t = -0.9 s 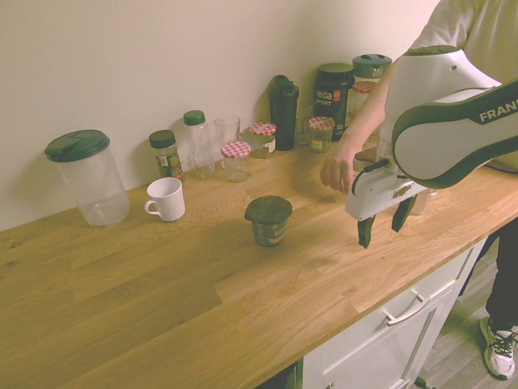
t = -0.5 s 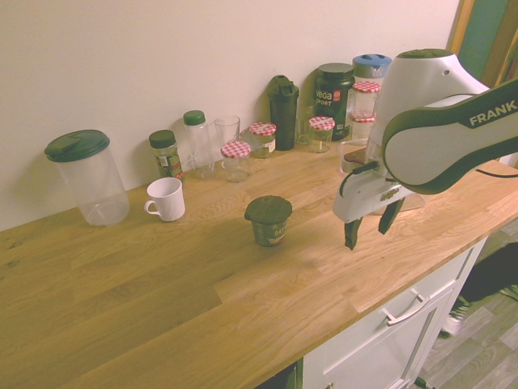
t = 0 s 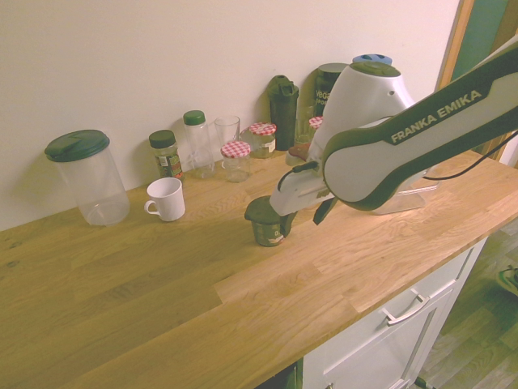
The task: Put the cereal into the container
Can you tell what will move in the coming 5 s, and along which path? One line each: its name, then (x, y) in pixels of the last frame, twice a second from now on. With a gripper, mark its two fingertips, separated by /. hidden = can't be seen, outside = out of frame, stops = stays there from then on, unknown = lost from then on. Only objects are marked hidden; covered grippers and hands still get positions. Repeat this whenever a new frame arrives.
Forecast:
dark green oatmeal cereal cup: (269, 220) (269, 220) (267, 220) (263, 219) (269, 204) (287, 185) (353, 149) (391, 142) (392, 161) (387, 166) (384, 169)
gripper: (321, 218)/(291, 229) (298, 217)/(271, 233) (284, 213)/(259, 229) (277, 213)/(252, 230) (278, 210)/(257, 224) (294, 173)/(271, 183) (364, 128)/(340, 136) (405, 142)/(382, 149) (399, 165)/(376, 171) (394, 166)/(369, 170) (402, 165)/(372, 169)

